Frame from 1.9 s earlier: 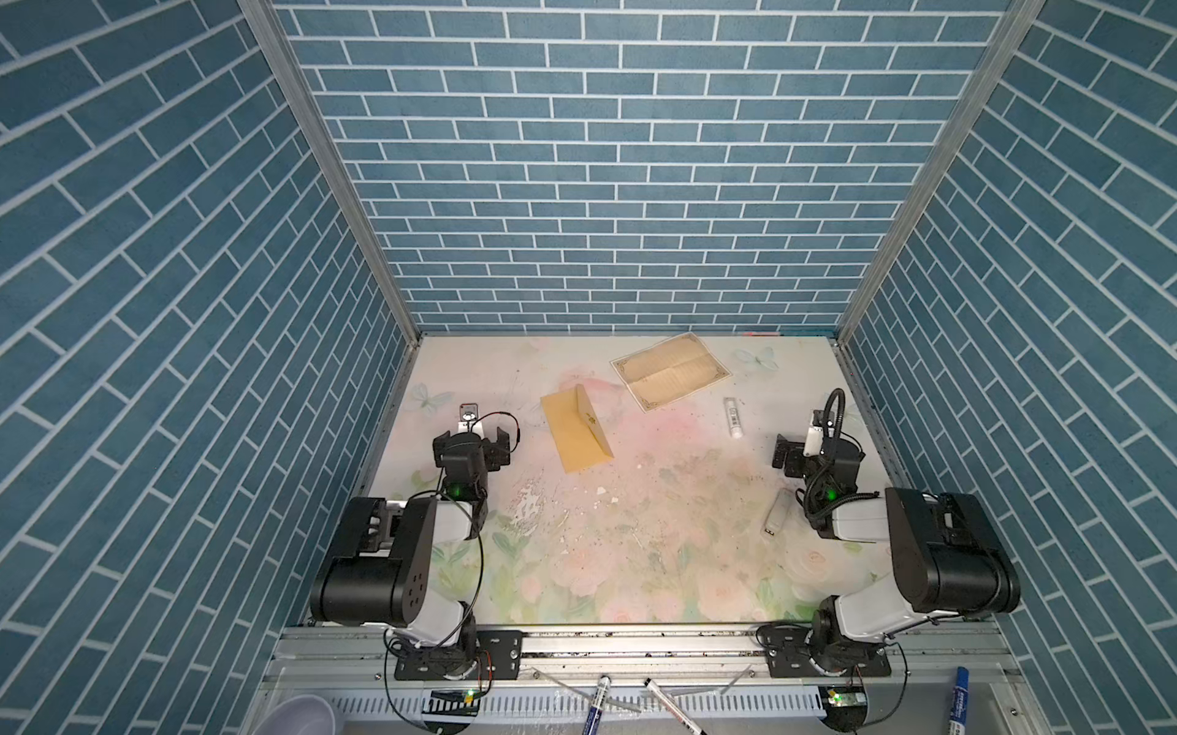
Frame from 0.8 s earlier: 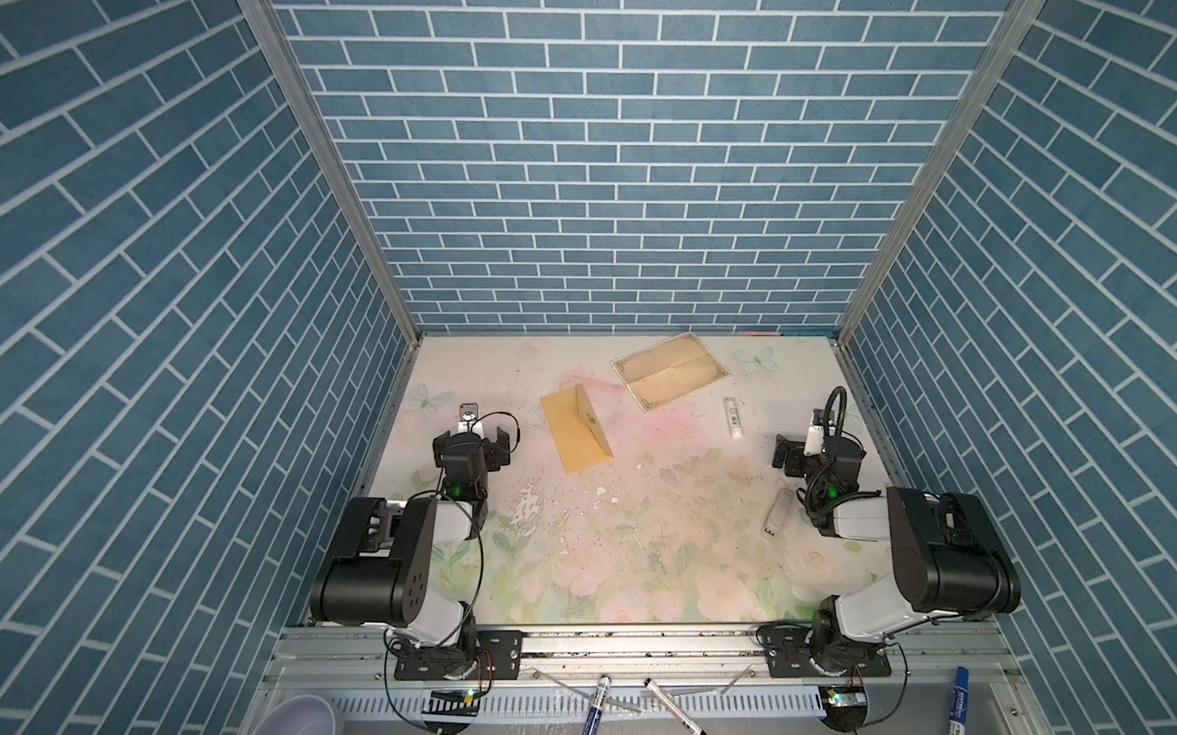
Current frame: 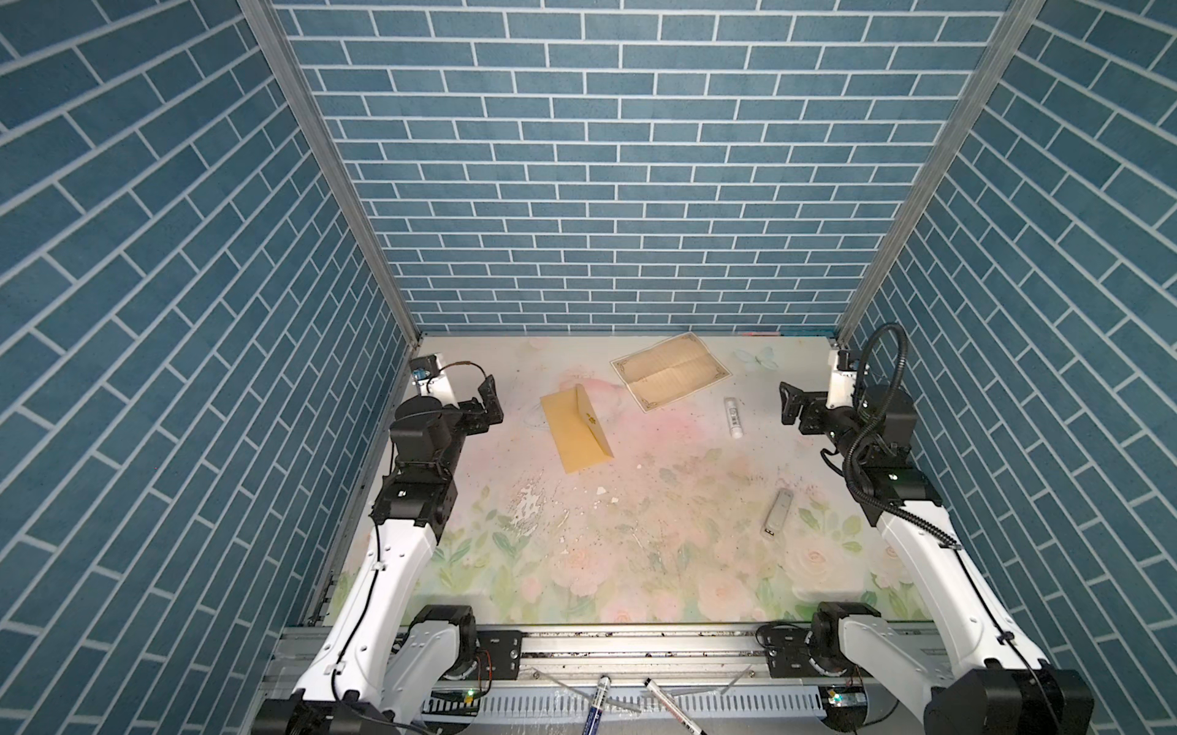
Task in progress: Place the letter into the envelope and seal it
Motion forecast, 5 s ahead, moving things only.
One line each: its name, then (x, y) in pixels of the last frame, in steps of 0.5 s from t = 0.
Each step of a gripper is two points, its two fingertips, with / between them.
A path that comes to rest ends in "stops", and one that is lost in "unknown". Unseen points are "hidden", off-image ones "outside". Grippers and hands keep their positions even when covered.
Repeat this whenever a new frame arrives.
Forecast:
beige letter paper: (669, 371) (669, 371) (669, 371) (669, 371) (669, 371) (669, 371) (669, 371) (669, 371) (668, 374) (659, 385) (656, 390)
robot's left gripper: (441, 387)/(493, 378) (515, 412)/(557, 405) (573, 378)/(612, 375) (619, 361)/(649, 350) (643, 355)/(675, 344) (656, 371)/(691, 364) (656, 379)/(691, 373) (655, 390)/(690, 384) (650, 399)/(686, 394) (639, 421)/(676, 415) (634, 423)/(672, 417)
robot's right gripper: (781, 385)/(830, 384) (713, 398)/(756, 385) (702, 387)/(743, 377) (718, 373)/(759, 371) (723, 371)/(764, 371) (725, 382)/(764, 382) (725, 388)/(764, 389) (725, 391)/(764, 391) (725, 395)/(764, 395) (725, 396)/(762, 400) (715, 381)/(742, 397)

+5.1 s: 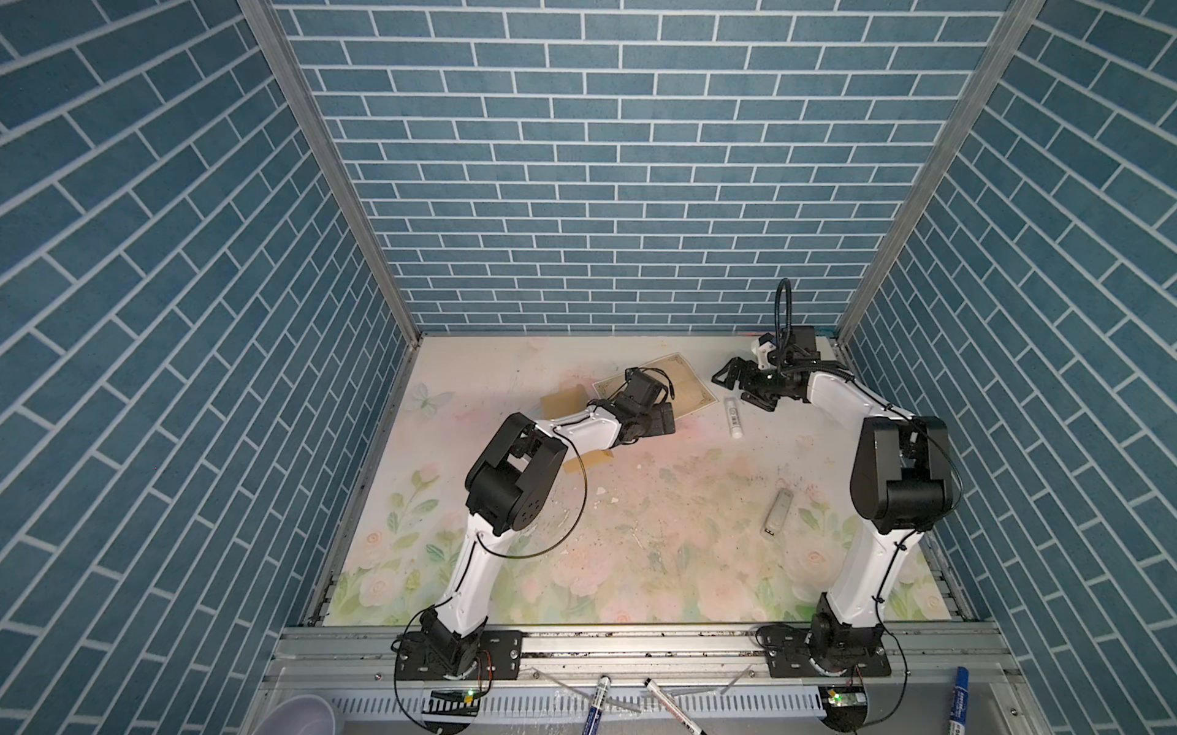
beige letter paper: (655, 391) (649, 393) (645, 393) (645, 392) (644, 391) (642, 389) (638, 388) (639, 387) (651, 378) (691, 353) (701, 345)
robot's left gripper: (632, 423)/(669, 418) (621, 420)/(658, 413) (614, 419)/(651, 411) (613, 418)/(649, 410) (613, 417)/(649, 409) (613, 417)/(649, 408) (614, 417)/(650, 408) (615, 416)/(650, 407) (619, 395)/(657, 391) (592, 342)/(639, 352) (572, 358)/(617, 378)
robot's right gripper: (712, 379)/(740, 396) (695, 380)/(723, 395) (694, 384)/(718, 401) (690, 389)/(711, 406) (689, 395)/(706, 410) (686, 392)/(699, 405) (686, 389)/(693, 397) (689, 395)/(689, 396) (694, 373)/(695, 373) (711, 322)/(712, 322) (711, 322)/(711, 321)

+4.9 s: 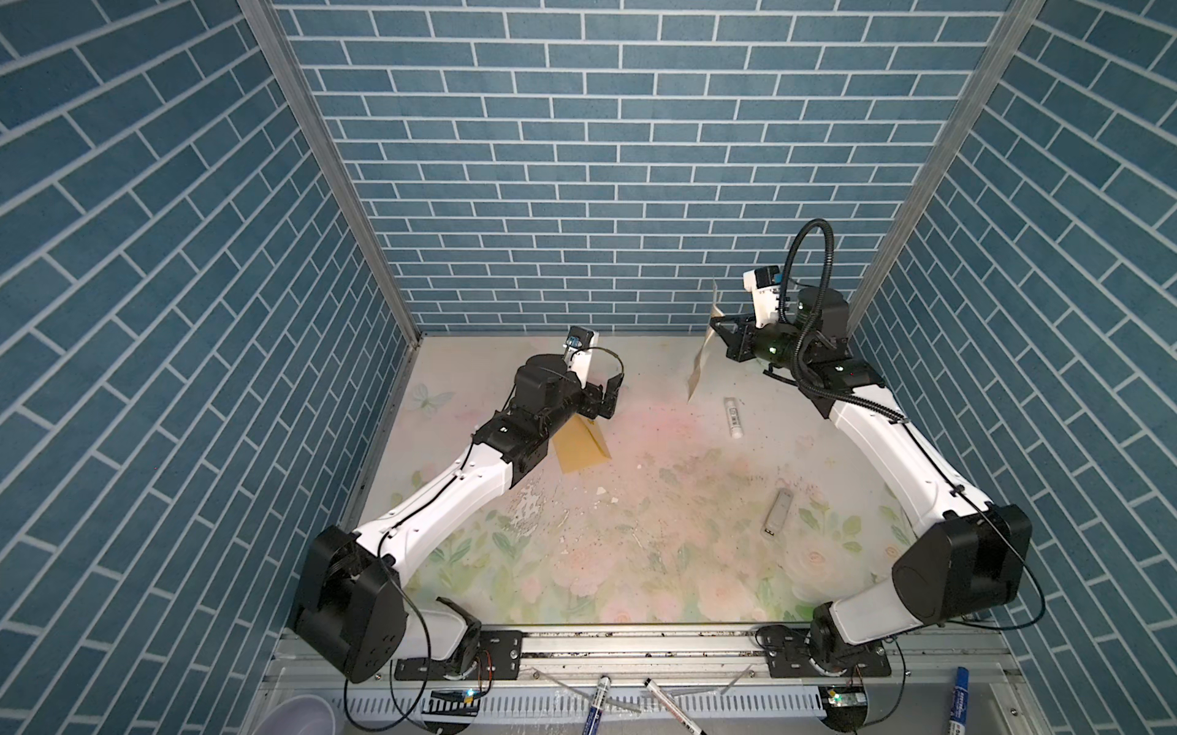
beige letter paper: (704, 345) (690, 345) (653, 371) (644, 401) (644, 393) (625, 399) (636, 422) (648, 450) stops
robot's left gripper: (576, 357)/(621, 376) (573, 358)/(612, 388) (590, 365)/(620, 403) (590, 373)/(611, 402) (602, 388)/(607, 397) (601, 390)/(602, 391) (599, 399)/(599, 400) (613, 415)/(613, 416) (615, 424)/(616, 426) (615, 430)/(615, 432) (613, 432)/(613, 435)
robot's right gripper: (711, 321)/(711, 321) (704, 339)/(705, 339) (699, 366)/(699, 365) (704, 366)/(704, 365) (704, 361)/(704, 360) (706, 373)/(716, 354) (699, 397)/(713, 362) (651, 413)/(657, 380) (641, 435)/(642, 417) (642, 439)/(642, 433) (642, 434)/(642, 433)

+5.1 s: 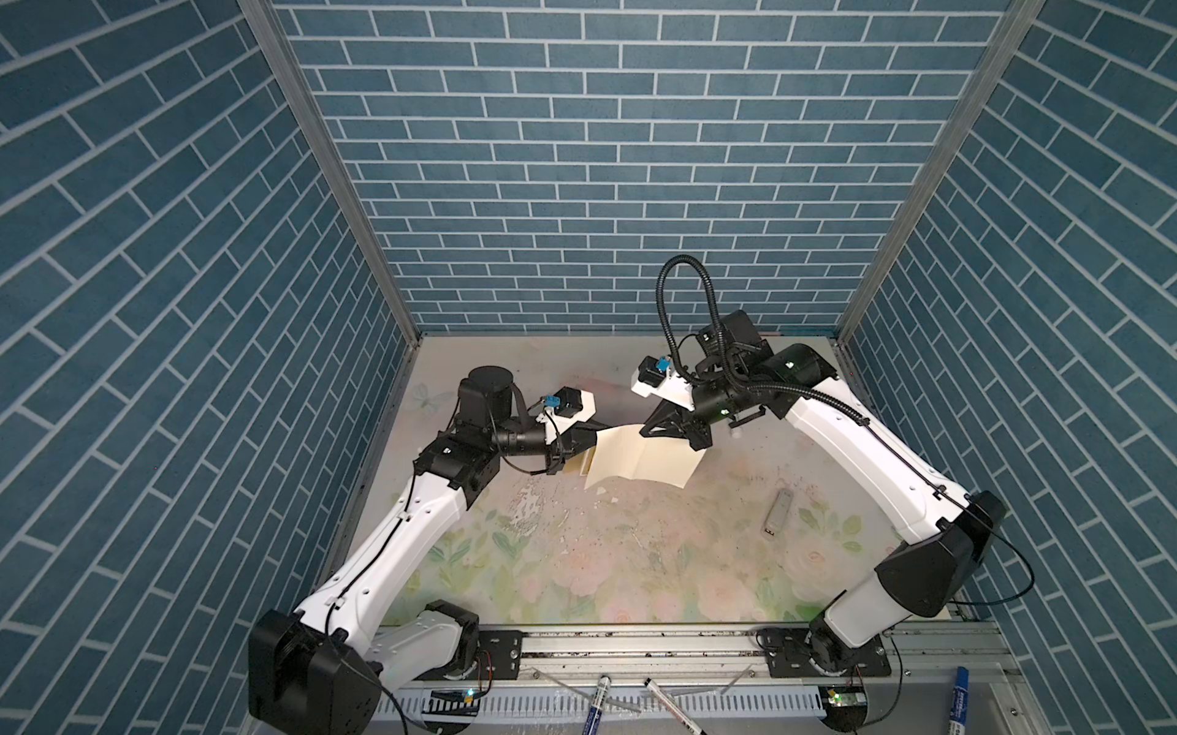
robot's left gripper: (612, 430)/(613, 437) (589, 422)/(601, 476) (598, 418)/(608, 465) (617, 444)/(619, 458) (619, 453)/(619, 454) (619, 454)/(619, 455) (618, 455)/(618, 456) (618, 456)/(618, 458) stops
robot's right gripper: (643, 433)/(643, 432) (661, 433)/(661, 432) (645, 444)/(645, 443) (643, 451)/(643, 450) (641, 448)/(641, 447) (644, 453)/(645, 443) (659, 457)/(662, 432) (668, 454)/(676, 419) (672, 457)/(675, 438) (675, 455)/(676, 448) (676, 455)/(676, 454)

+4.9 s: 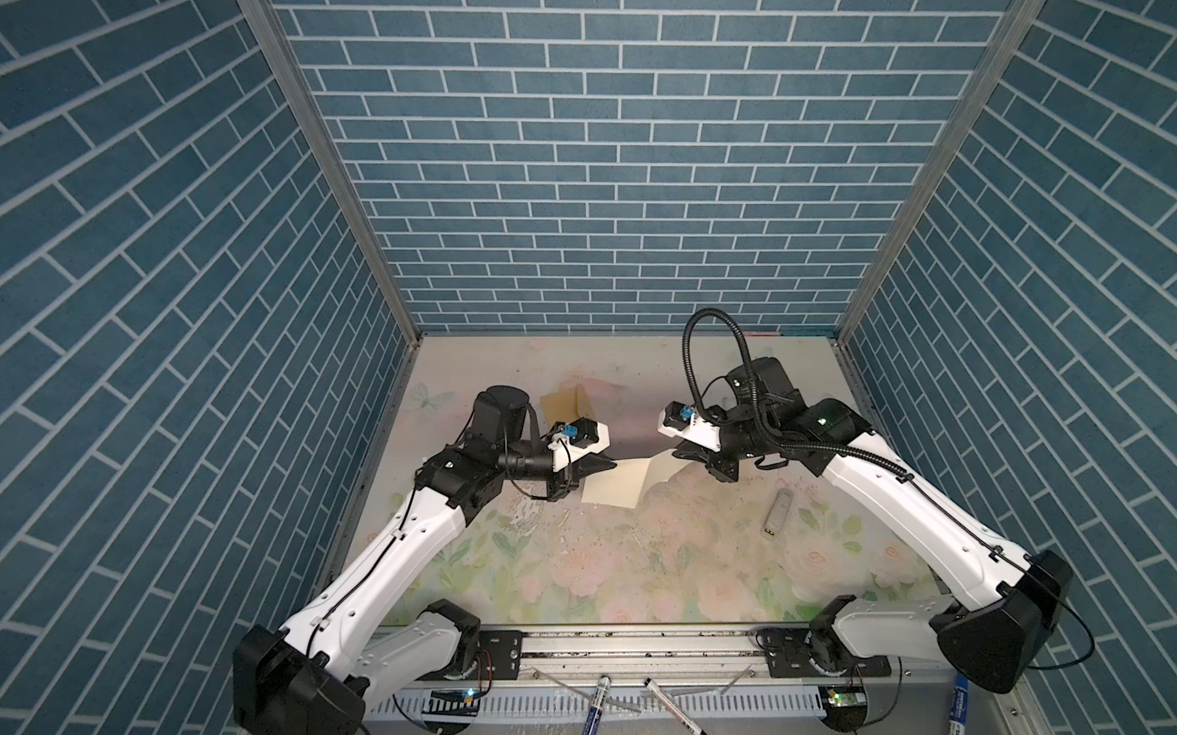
beige letter paper: (636, 478) (636, 476) (633, 456) (633, 450) (641, 448) (635, 447) (633, 451) (634, 459) (638, 474) (638, 487) (639, 485)
robot's left gripper: (616, 464)/(616, 465) (616, 461)/(617, 463) (617, 453)/(617, 454) (618, 445)/(618, 447) (624, 441)/(625, 443) (630, 443)/(630, 444) (631, 443)/(631, 445) (629, 441)/(631, 446) (613, 425)/(624, 472) (633, 453)/(635, 482) (638, 470)/(638, 472)
robot's right gripper: (676, 454)/(676, 453) (676, 452)/(677, 446) (677, 457)/(698, 407) (668, 452)/(693, 411) (646, 448)/(665, 415) (644, 448)/(654, 426) (645, 444)/(649, 434) (646, 443)/(646, 442) (647, 457)/(647, 456) (647, 472)/(647, 471) (647, 472)/(648, 465)

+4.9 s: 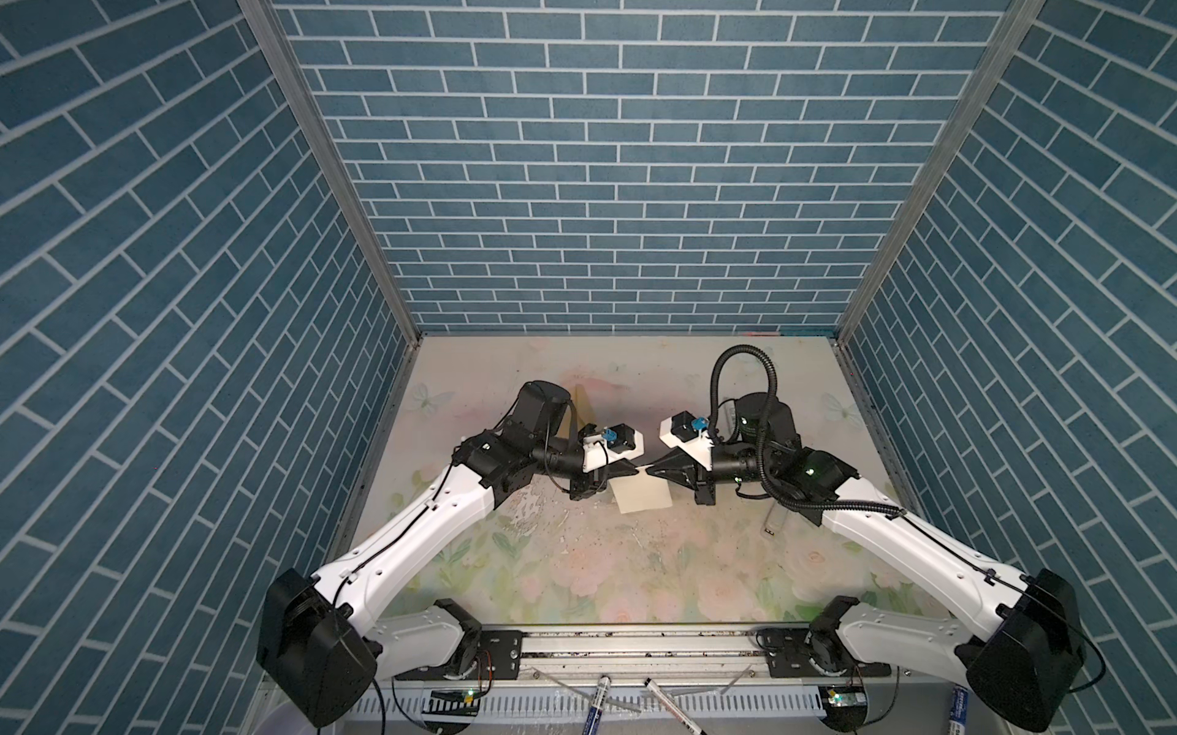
beige letter paper: (638, 487) (643, 476) (648, 466) (649, 466) (649, 472) (649, 476) (648, 474) (646, 472) stops
robot's left gripper: (638, 471)/(638, 473) (636, 458)/(637, 460) (640, 455)/(641, 457) (640, 444)/(645, 470) (649, 447)/(652, 466) (651, 455)/(652, 456) (649, 450)/(649, 452) stops
robot's right gripper: (647, 471)/(647, 469) (657, 465)/(663, 439) (660, 452)/(661, 447) (659, 456)/(660, 455) (655, 462)/(656, 461) (654, 464)/(654, 463) (656, 465)/(657, 463) (658, 465)/(659, 462) (661, 468)/(661, 467) (665, 472)/(665, 471) (668, 478)/(668, 476)

